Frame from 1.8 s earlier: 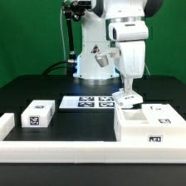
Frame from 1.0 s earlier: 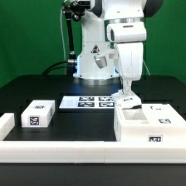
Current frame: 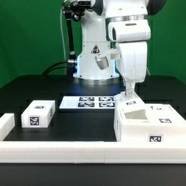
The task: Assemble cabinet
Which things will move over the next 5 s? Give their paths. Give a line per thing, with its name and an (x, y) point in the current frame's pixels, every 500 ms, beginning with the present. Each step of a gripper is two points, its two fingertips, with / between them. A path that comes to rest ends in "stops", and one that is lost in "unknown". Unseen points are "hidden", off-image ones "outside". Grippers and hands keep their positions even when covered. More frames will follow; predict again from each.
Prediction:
white cabinet door: (129, 102) (131, 105) (130, 107) (131, 111) (133, 115) stops
gripper: (128, 94)/(127, 94) (130, 99)/(130, 98) (129, 100)/(128, 99) (132, 107)/(132, 106) (133, 109)/(133, 108) (137, 104)/(135, 100) (139, 94)/(135, 87) (137, 94)/(135, 87) (131, 89)/(135, 82) (121, 85)/(140, 79) (118, 85)/(146, 80)

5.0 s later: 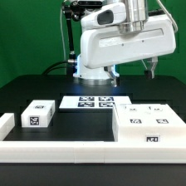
gripper: (118, 85)/(146, 80) (131, 90)/(160, 86) (130, 92)/(159, 88) (124, 94)/(153, 91) (125, 97)/(154, 94) (123, 97)/(152, 94) (126, 103)/(155, 101) (124, 113)/(151, 111) (122, 118)/(150, 117) (122, 122)/(150, 120) (131, 122)/(140, 121)

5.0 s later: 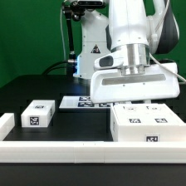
white cabinet door: (132, 115) (132, 115) (133, 111) (133, 107) (134, 103) (134, 101) (128, 94) (127, 96) (130, 95) (133, 95) (136, 96)
white cabinet body: (146, 123) (146, 123) (146, 119) (147, 115) (148, 110) (148, 106) (142, 99) (141, 100) (144, 98) (147, 97) (149, 97)
gripper: (131, 122)/(140, 121) (131, 122)/(140, 121) (132, 114)/(141, 113) (135, 95)/(144, 94) (135, 90)/(145, 88) (137, 82)/(147, 81) (131, 71)/(142, 70) (132, 72)/(142, 71) (136, 67)/(147, 67) (139, 62)/(150, 61) (137, 63)/(148, 63)

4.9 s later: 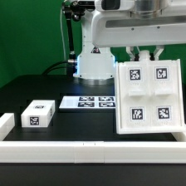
white cabinet door: (136, 95) (137, 101) (138, 106) (138, 109) (137, 110) (136, 113) (137, 117) stops
white cabinet body: (149, 96) (150, 101) (151, 106) (151, 109) (148, 109) (148, 111) (150, 113) stops
gripper: (138, 64)/(149, 64) (139, 68)/(150, 67) (140, 70)/(151, 69) (145, 73)/(156, 73) (135, 73)/(167, 72) (133, 71)/(168, 70) (127, 57)/(163, 55) (126, 59)/(160, 57) (97, 63)/(129, 61) (98, 65)/(130, 63) (71, 75)/(102, 73)

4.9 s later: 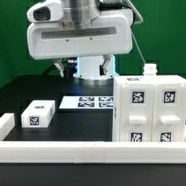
white cabinet top block: (38, 114) (38, 114) (38, 114) (38, 114) (38, 114) (39, 112) (41, 106) (44, 100) (50, 89) (68, 64) (75, 61)
gripper: (68, 76)/(99, 74) (64, 82)/(94, 81) (37, 90)/(65, 88) (25, 96)/(53, 94) (22, 103)/(50, 101) (24, 108)/(51, 106) (26, 116)/(53, 114) (28, 116)/(51, 114) (35, 93)/(59, 91) (54, 71)/(80, 68) (64, 60)/(91, 58)

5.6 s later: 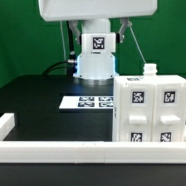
white cabinet top block: (98, 42) (118, 41) (139, 40) (146, 45) (149, 52) (153, 59) (154, 63) stops
gripper: (84, 44)/(114, 42) (113, 35)/(146, 34) (121, 40)/(155, 38) (132, 55)/(165, 54) (135, 59)/(169, 58) (136, 61)/(169, 61) (135, 66)/(169, 65) (133, 66)/(171, 66) (132, 67)/(171, 66) (133, 69)/(170, 68) (136, 69)/(167, 68)

